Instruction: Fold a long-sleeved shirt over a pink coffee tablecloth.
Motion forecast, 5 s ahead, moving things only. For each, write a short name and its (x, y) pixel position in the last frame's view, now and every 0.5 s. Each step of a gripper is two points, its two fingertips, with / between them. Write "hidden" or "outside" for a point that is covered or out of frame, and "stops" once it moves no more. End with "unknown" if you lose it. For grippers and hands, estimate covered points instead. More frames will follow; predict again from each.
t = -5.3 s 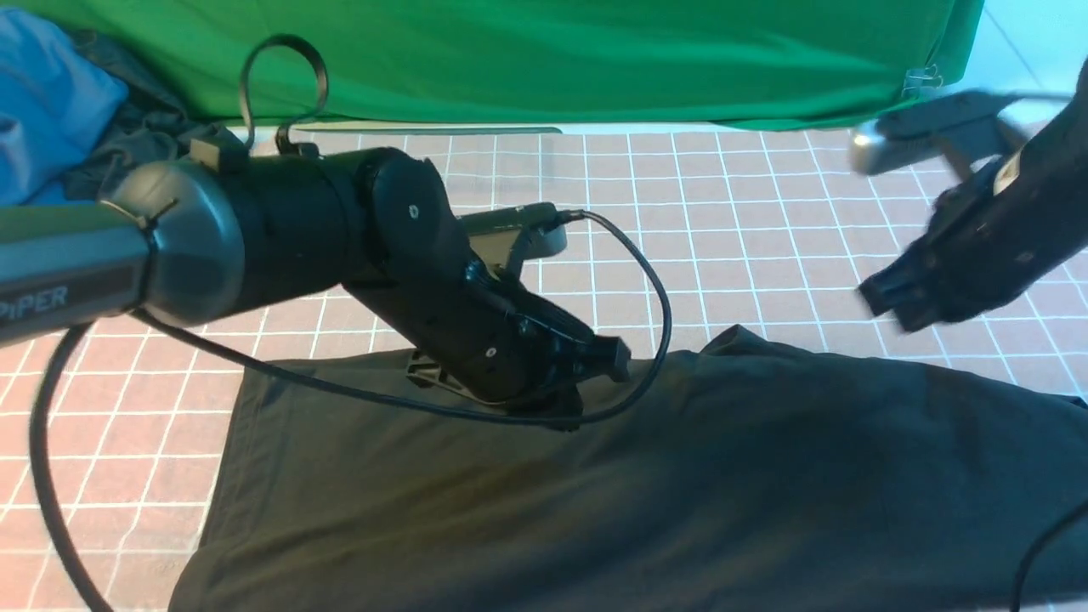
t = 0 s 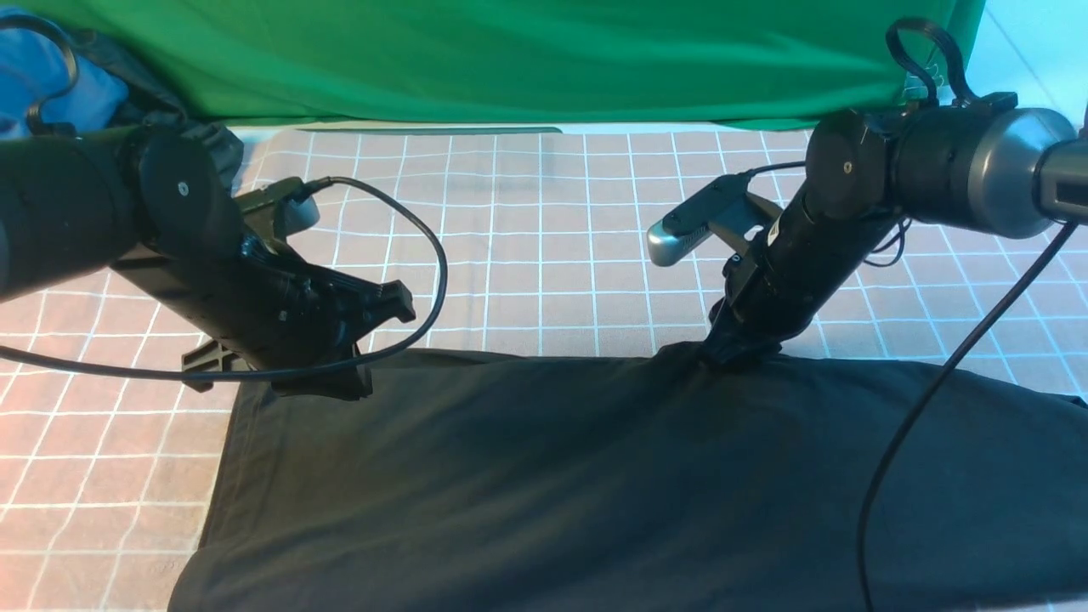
robot's left gripper: (359, 383)/(360, 382) (359, 383)/(360, 382) (360, 378)/(362, 378) (360, 379)/(362, 379) (361, 378)/(363, 378) (362, 374)/(363, 373) (363, 371)/(364, 371) (351, 379)/(353, 379) (250, 374)/(252, 373) (245, 387)/(305, 374) (257, 377)/(261, 376)
robot's right gripper: (718, 361)/(733, 348) (738, 321)/(742, 319) (705, 357)/(730, 332) (711, 355)/(715, 351) (715, 285)/(718, 282) (688, 358)/(715, 332) (688, 343)/(692, 340) (719, 311)/(722, 307) (972, 282)/(976, 279) (978, 344)/(982, 343) (973, 336)/(978, 334)

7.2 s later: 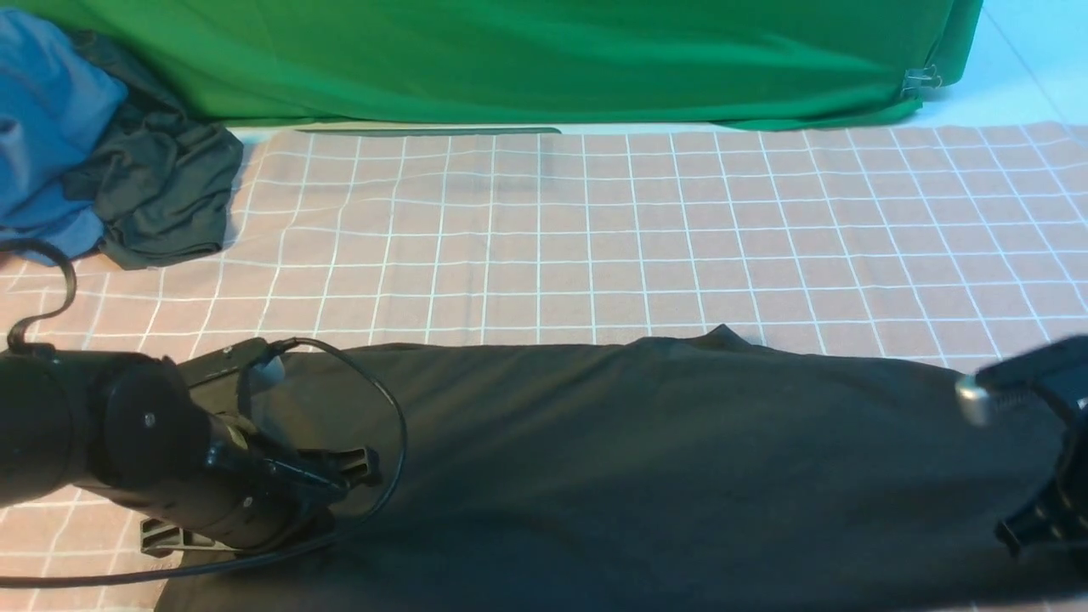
dark long-sleeved shirt: (622, 479) (622, 479) (619, 481) (617, 483) (614, 482) (604, 464) (536, 452) (468, 462) (445, 474) (439, 479) (439, 479)
robot's left gripper: (314, 538)/(316, 538) (311, 540)/(313, 540) (302, 547)/(304, 546) (296, 522)/(298, 522) (301, 495)/(303, 494) (293, 386)/(295, 385) (146, 252)/(148, 251) (36, 236)/(39, 236) (35, 238)/(38, 238) (37, 247)/(40, 246) (258, 325)/(260, 324)
robot's right gripper: (1082, 557)/(1086, 555) outside outside (1062, 476)/outside outside (1026, 291)/(1039, 294) (675, 192)/(689, 195) (376, 297)/(392, 300) (238, 433)/(254, 434) (162, 454)/(229, 447) (587, 218)/(591, 216)

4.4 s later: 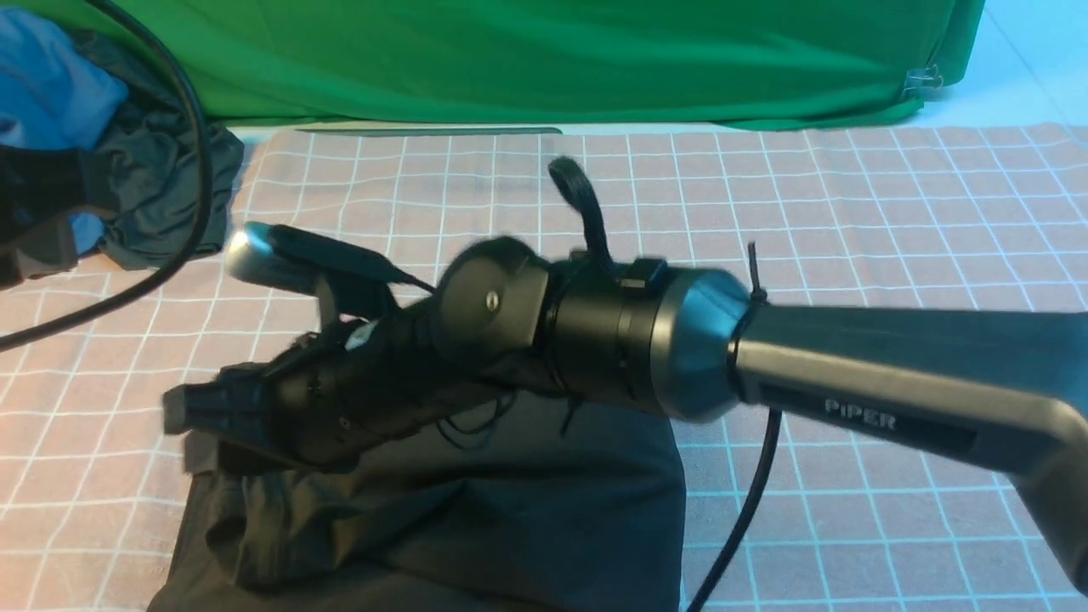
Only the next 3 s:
robot's left gripper: (35, 240)/(38, 239) (201, 313)/(203, 313) (417, 387)/(419, 387) (468, 494)/(470, 494) (335, 593)/(337, 593) (237, 505)/(239, 505) (175, 474)/(197, 466)
robot's right gripper: (179, 436)/(242, 439) (515, 291)/(519, 289) (826, 223)/(830, 221) (842, 257)/(846, 255) (841, 257)/(846, 255) (839, 253)/(843, 251) (833, 248)/(837, 246)

